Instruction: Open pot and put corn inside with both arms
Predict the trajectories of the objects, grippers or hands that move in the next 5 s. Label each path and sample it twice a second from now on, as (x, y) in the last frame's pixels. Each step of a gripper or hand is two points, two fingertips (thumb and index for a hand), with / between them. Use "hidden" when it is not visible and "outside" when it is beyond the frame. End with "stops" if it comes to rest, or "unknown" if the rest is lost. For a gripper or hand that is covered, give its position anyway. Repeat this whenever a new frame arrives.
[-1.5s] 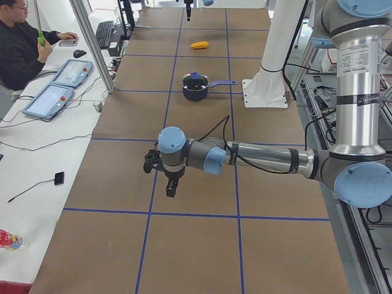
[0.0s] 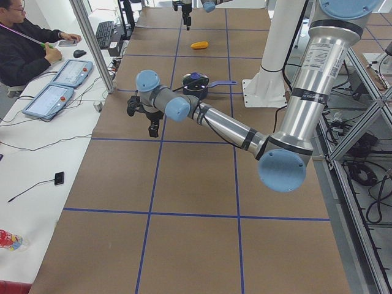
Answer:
robot's left gripper: (156, 137)/(161, 121) (154, 107)/(158, 93) (165, 89)/(165, 77) (173, 77)/(172, 66) (176, 74)/(175, 63) (176, 74)/(175, 63) (177, 75)/(176, 64) (177, 75)/(176, 64) (176, 75)/(175, 64) (180, 75)/(180, 65) (185, 73)/(186, 64)
robot's right gripper: (189, 30)/(186, 25) (193, 35)/(190, 30) (196, 39)/(193, 34) (198, 44)/(195, 38) (202, 45)/(198, 39) (203, 46)/(199, 41) (203, 47)/(200, 43) (203, 48)/(201, 45) (202, 47)/(200, 44) (197, 46)/(195, 43) (191, 45)/(189, 42)

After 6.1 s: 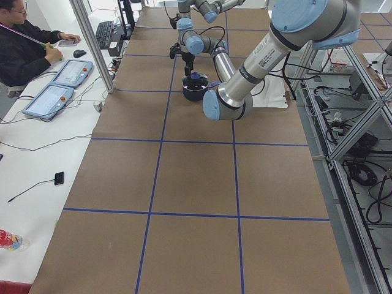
glass lid with blue knob: (195, 81) (195, 81) (195, 81) (195, 81) (195, 81) (195, 81) (195, 81) (195, 80) (194, 80) (187, 85) (181, 90)
robot's left gripper: (189, 80)/(192, 70) (190, 80)/(192, 72) (191, 81)/(193, 74) (192, 81)/(194, 74) (192, 80)/(194, 72) (195, 81)/(196, 73) (195, 81)/(197, 74) (196, 80)/(197, 73) (195, 79)/(196, 72) (187, 81)/(190, 73) (181, 90)/(184, 83)
robot's right gripper: (189, 45)/(187, 43) (189, 46)/(187, 43) (189, 46)/(187, 43) (189, 46)/(187, 43) (189, 46)/(187, 43) (189, 46)/(187, 43) (189, 46)/(187, 43) (189, 46)/(187, 43) (189, 48)/(186, 45) (190, 53)/(187, 50) (194, 62)/(191, 60)

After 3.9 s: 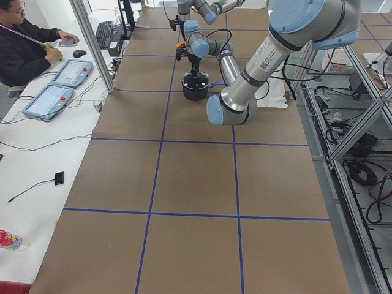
glass lid with blue knob: (195, 79) (189, 84) (183, 89) (179, 95) (177, 104) (176, 118) (175, 132) (179, 141) (183, 149) stops
yellow corn cob: (185, 44) hidden hidden hidden (194, 75) (194, 80) (194, 85) stops
green-handled stick: (23, 36) (23, 36) (23, 37) (23, 37) (24, 36) (24, 34) (25, 31) (30, 28) (34, 24) (29, 33) (24, 40)
human hand on the left: (48, 44)/(58, 51) (48, 44)/(58, 51) (48, 45)/(58, 51) (49, 44)/(58, 51) (50, 44)/(58, 51) (51, 45)/(58, 51) (53, 45)/(59, 51) (55, 46)/(60, 51) (57, 46)/(61, 51) (54, 46)/(60, 51) (52, 45)/(60, 51)
robot's left gripper: (196, 80)/(197, 73) (189, 79)/(191, 72) (182, 88)/(185, 81) (178, 94)/(182, 87) (175, 101)/(179, 94) (170, 115)/(176, 108) (173, 132)/(178, 125) (178, 146)/(184, 137) (181, 150)/(186, 141) stops
robot's right gripper: (189, 47)/(187, 44) (189, 51)/(186, 48) (193, 59)/(190, 57) (195, 72)/(192, 69) (198, 76)/(194, 73) (199, 73)/(192, 67) (193, 66)/(187, 60) (191, 65)/(185, 59) (186, 58)/(179, 52) (184, 54)/(178, 48) (184, 51)/(178, 44)

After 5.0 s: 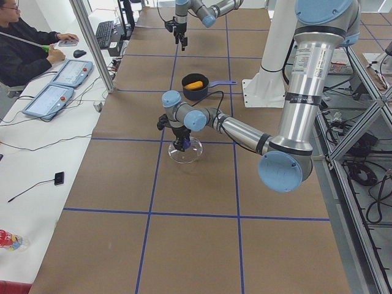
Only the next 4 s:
robot's left gripper: (183, 151)/(188, 142) (183, 153)/(188, 144) (183, 155)/(188, 146) (183, 154)/(188, 145) (182, 153)/(189, 140) (169, 149)/(176, 136) (155, 163)/(164, 148) (149, 184)/(160, 167) (161, 204)/(171, 185)
robot's right gripper: (184, 51)/(178, 44) (184, 51)/(178, 44) (184, 51)/(178, 44) (184, 51)/(178, 44) (183, 50)/(177, 44) (179, 42)/(174, 35) (176, 26)/(173, 21) (183, 14)/(181, 10) (192, 12)/(191, 7)

